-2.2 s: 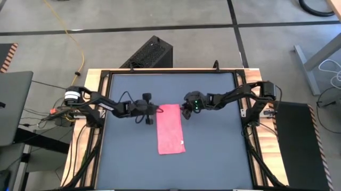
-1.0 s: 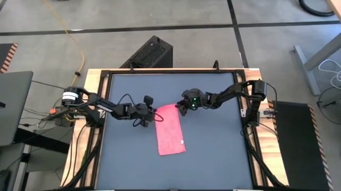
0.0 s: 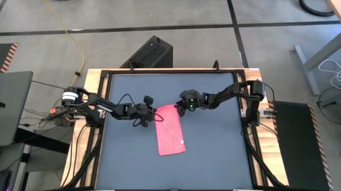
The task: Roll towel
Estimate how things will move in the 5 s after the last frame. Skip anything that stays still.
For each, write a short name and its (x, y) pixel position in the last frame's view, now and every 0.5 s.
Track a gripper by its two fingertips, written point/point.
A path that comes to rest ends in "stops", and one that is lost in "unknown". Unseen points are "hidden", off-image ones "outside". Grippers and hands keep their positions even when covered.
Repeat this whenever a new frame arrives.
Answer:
pink towel: (169, 130) (168, 130) (168, 133) (168, 136) (168, 140) stops
robot's left gripper: (157, 110)/(157, 110) (157, 110)/(157, 110) (157, 114)/(157, 114) (157, 116)/(157, 116) (157, 119)/(157, 119) (156, 121)/(156, 121) (155, 121)/(155, 121) (155, 121)/(155, 121) (153, 122)/(152, 124) (154, 113)/(154, 117) (153, 118)/(154, 120)
robot's right gripper: (174, 107)/(176, 104) (172, 109)/(174, 106) (173, 110)/(173, 110) (174, 112)/(174, 112) (175, 117)/(175, 115) (171, 114)/(172, 111) (169, 116)/(170, 116) (170, 120)/(170, 119) stops

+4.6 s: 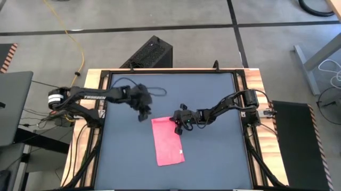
robot's left gripper: (152, 110)/(152, 113) (153, 117)/(154, 119) (154, 118)/(155, 121) (152, 121)/(153, 122) (153, 120)/(153, 120) (156, 120)/(156, 120) (155, 121)/(155, 121) stops

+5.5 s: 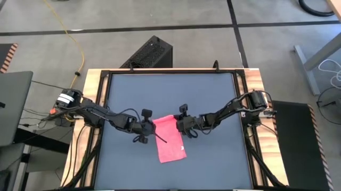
robot's left gripper: (155, 125)/(155, 125) (155, 123)/(155, 125) (157, 117)/(158, 123) (158, 121)/(158, 122) stops

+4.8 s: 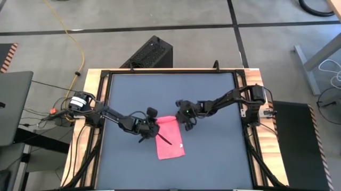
robot's left gripper: (157, 120)/(157, 120) (157, 124)/(157, 124) (158, 126)/(157, 128) (156, 121)/(156, 124) stops
robot's right gripper: (174, 119)/(174, 118) (175, 117)/(175, 116) (177, 117)/(177, 117) (177, 117)/(177, 117) (177, 117)/(177, 117) (177, 117)/(176, 116) (178, 117)/(177, 115) (175, 112)/(175, 107) (173, 119)/(172, 115) (172, 120)/(172, 115) (171, 119)/(171, 119)

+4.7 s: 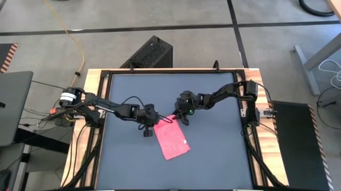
robot's left gripper: (158, 123)/(158, 123) (157, 125)/(157, 125) (157, 126)/(157, 126) (155, 129)/(155, 129) (153, 127)/(153, 127) (154, 127)/(154, 127) (153, 129)/(153, 129) stops
robot's right gripper: (172, 120)/(171, 116) (171, 118)/(170, 117) (171, 115)/(171, 115) (172, 116)/(172, 116) (172, 116)/(172, 116) (174, 119)/(173, 118) (178, 122)/(176, 118) (170, 120)/(170, 118) (172, 122)/(171, 118) (168, 124)/(169, 120) (170, 126)/(170, 124)

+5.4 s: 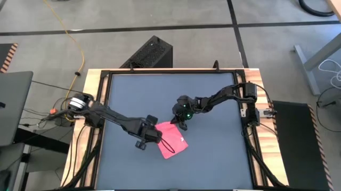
pink towel: (170, 140) (169, 139) (169, 139) (169, 139) (170, 138) (170, 136) (170, 132) (170, 133) (170, 136) (170, 139) (170, 140)
robot's left gripper: (153, 131)/(151, 134) (151, 124)/(152, 128) (150, 122)/(151, 124) (154, 127)/(156, 130) (154, 129)/(154, 130) (155, 129)/(155, 129) (154, 124)/(154, 124) (154, 125)/(154, 125) (154, 127)/(154, 127) (155, 130)/(155, 130) (155, 127)/(155, 131)
robot's right gripper: (171, 123)/(171, 123) (171, 121)/(171, 121) (170, 122)/(170, 122) (170, 122)/(170, 122) (170, 122)/(170, 121) (170, 119)/(170, 119) (170, 114)/(170, 113) (171, 116)/(171, 116) (174, 123)/(174, 122) (177, 129)/(177, 129) (178, 130)/(178, 130)

